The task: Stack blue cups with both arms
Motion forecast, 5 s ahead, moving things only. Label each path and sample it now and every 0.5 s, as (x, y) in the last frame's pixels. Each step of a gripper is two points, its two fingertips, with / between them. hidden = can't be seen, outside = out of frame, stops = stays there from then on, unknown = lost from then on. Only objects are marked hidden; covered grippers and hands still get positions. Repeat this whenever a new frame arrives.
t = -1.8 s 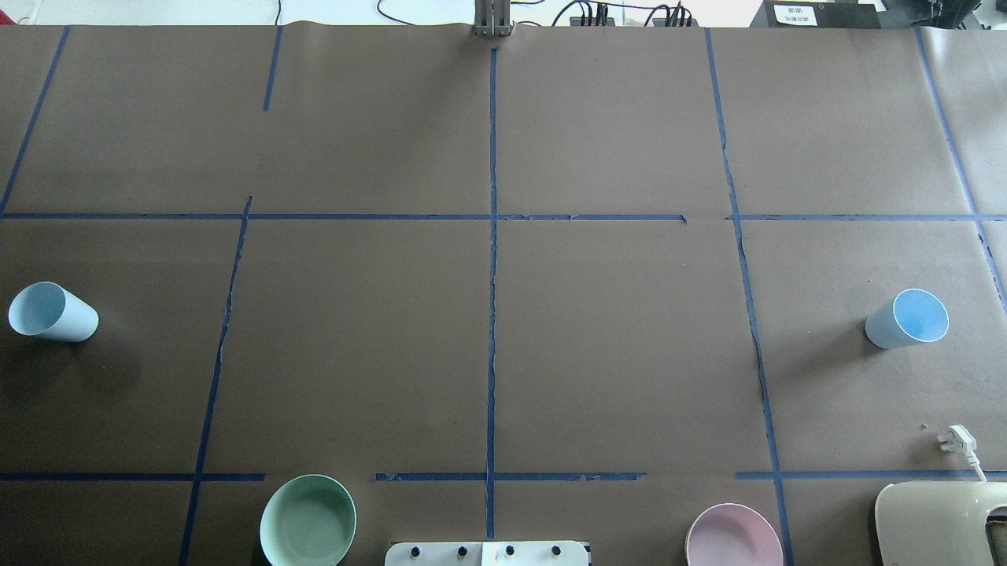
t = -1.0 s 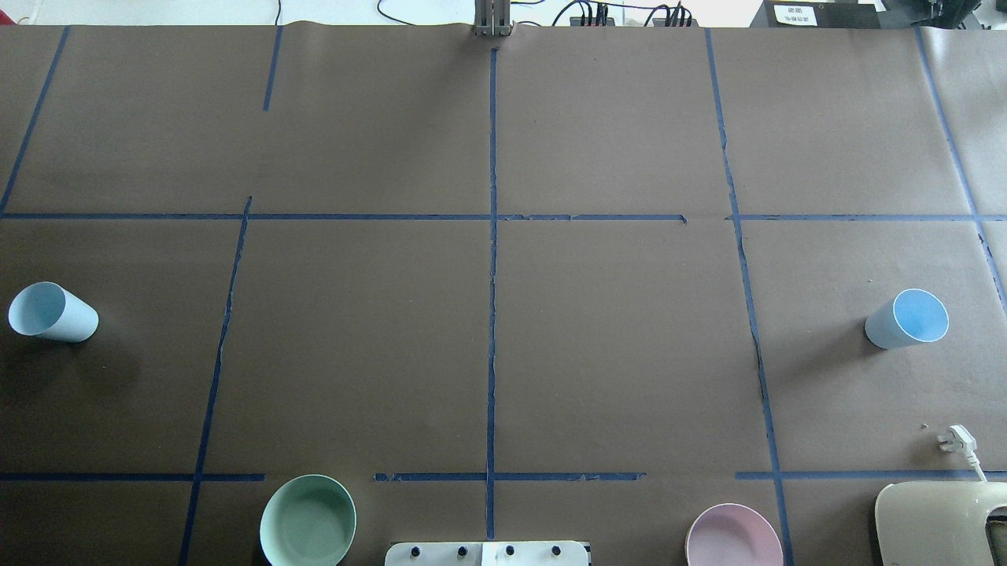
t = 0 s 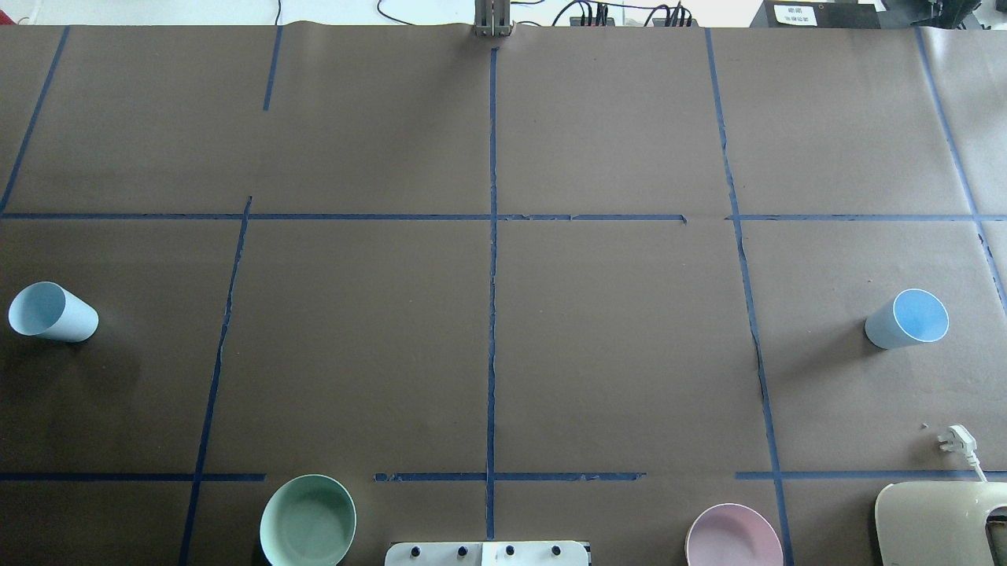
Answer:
pale blue cup: (53, 313) (53, 313) (53, 313) (53, 313) (53, 312) (77, 309) (228, 274) (369, 262) (458, 283) (494, 289) (494, 289)
robot's left gripper: outside (0, 295)/(51, 299) (24, 316)/(76, 320) (44, 321)/(84, 323) (76, 322)/(79, 322) (124, 299)/(125, 299) (272, 261)/(273, 261) (421, 284)/(423, 284) (488, 298)/(490, 298) (472, 296)/(506, 296) (396, 274)/(457, 278)

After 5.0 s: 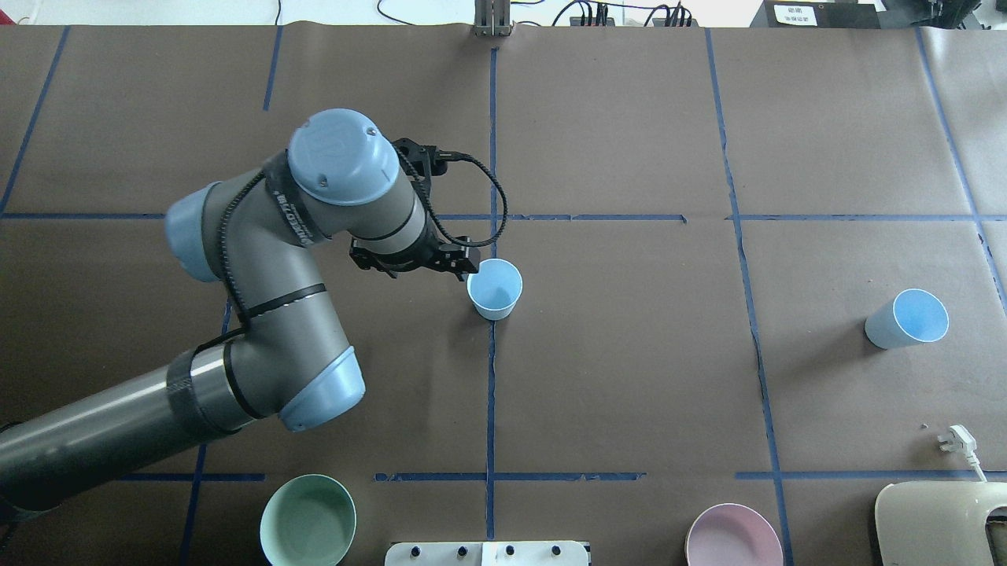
blue cup: (908, 319) (908, 319) (908, 319) (908, 319) (908, 319) (908, 319) (908, 319) (908, 319) (908, 319) (886, 299) (804, 261)
robot's left gripper: (398, 274)/(459, 278) (213, 222)/(266, 241) outside outside outside outside outside outside outside outside outside
robot's right gripper: outside outside outside outside outside (1003, 293)/outside (987, 317)/outside (974, 328)/outside (978, 326)/(990, 325) (964, 311)/(966, 311) (845, 250)/(847, 250)

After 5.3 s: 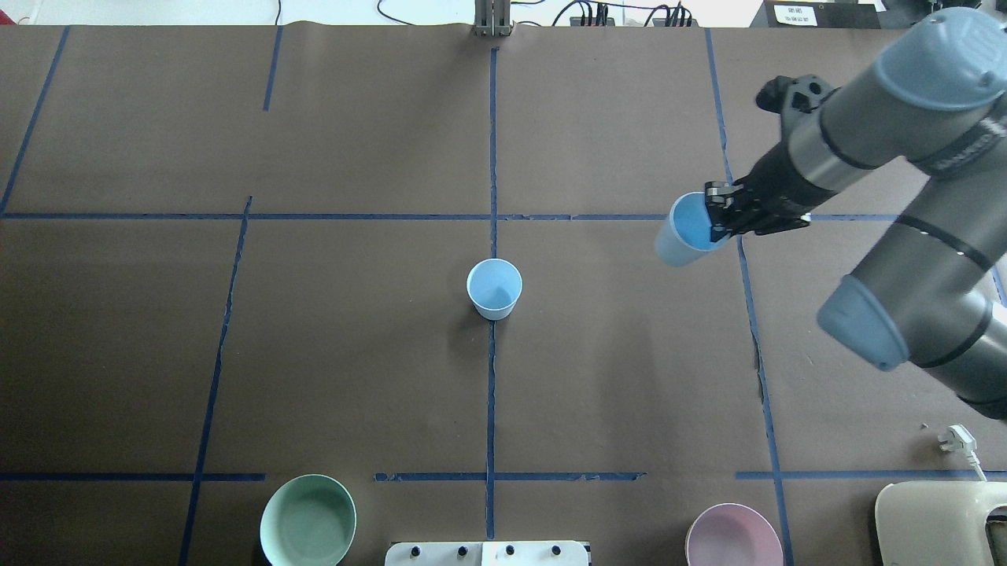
blue cup: (692, 228) (580, 254) (503, 277) (500, 280) stops
robot's right gripper: (743, 239)/(745, 239) (589, 273)/(591, 274) (541, 289)/(544, 289) (530, 283)/(532, 284) (521, 289)/(541, 294) (571, 237)/(633, 246) (776, 178)/(842, 173) outside outside outside outside

